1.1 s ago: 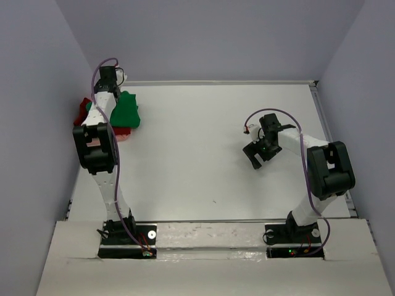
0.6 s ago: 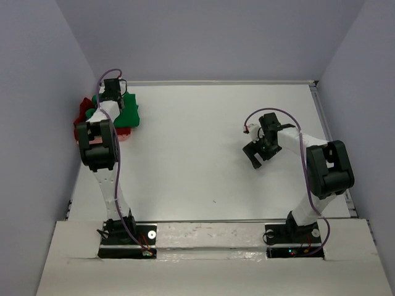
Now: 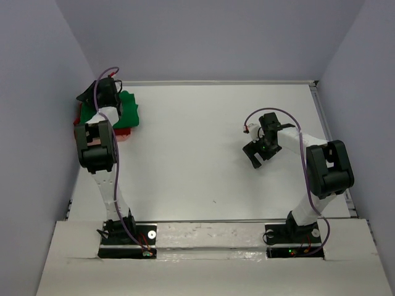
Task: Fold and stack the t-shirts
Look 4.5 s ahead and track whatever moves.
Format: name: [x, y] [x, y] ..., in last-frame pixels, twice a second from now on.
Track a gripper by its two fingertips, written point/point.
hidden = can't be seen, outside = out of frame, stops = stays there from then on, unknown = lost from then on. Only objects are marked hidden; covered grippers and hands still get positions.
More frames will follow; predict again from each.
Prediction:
robot's left gripper: [77, 98]/[85, 104] [67, 81]/[78, 86] [100, 97]/[100, 97] [93, 104]/[93, 104] [89, 102]/[89, 102] [91, 101]/[91, 101] [70, 61]/[70, 61] [119, 106]/[119, 106] [129, 124]/[135, 126] [126, 127]/[143, 133]
robot's right gripper: [256, 166]/[270, 155] [256, 166]/[270, 155] [256, 166]/[270, 155] [256, 166]/[270, 155] [256, 165]/[271, 154] [257, 164]/[271, 154] [258, 164]/[272, 154] [263, 155]/[280, 146] [270, 141]/[290, 134] [269, 146]/[288, 139]

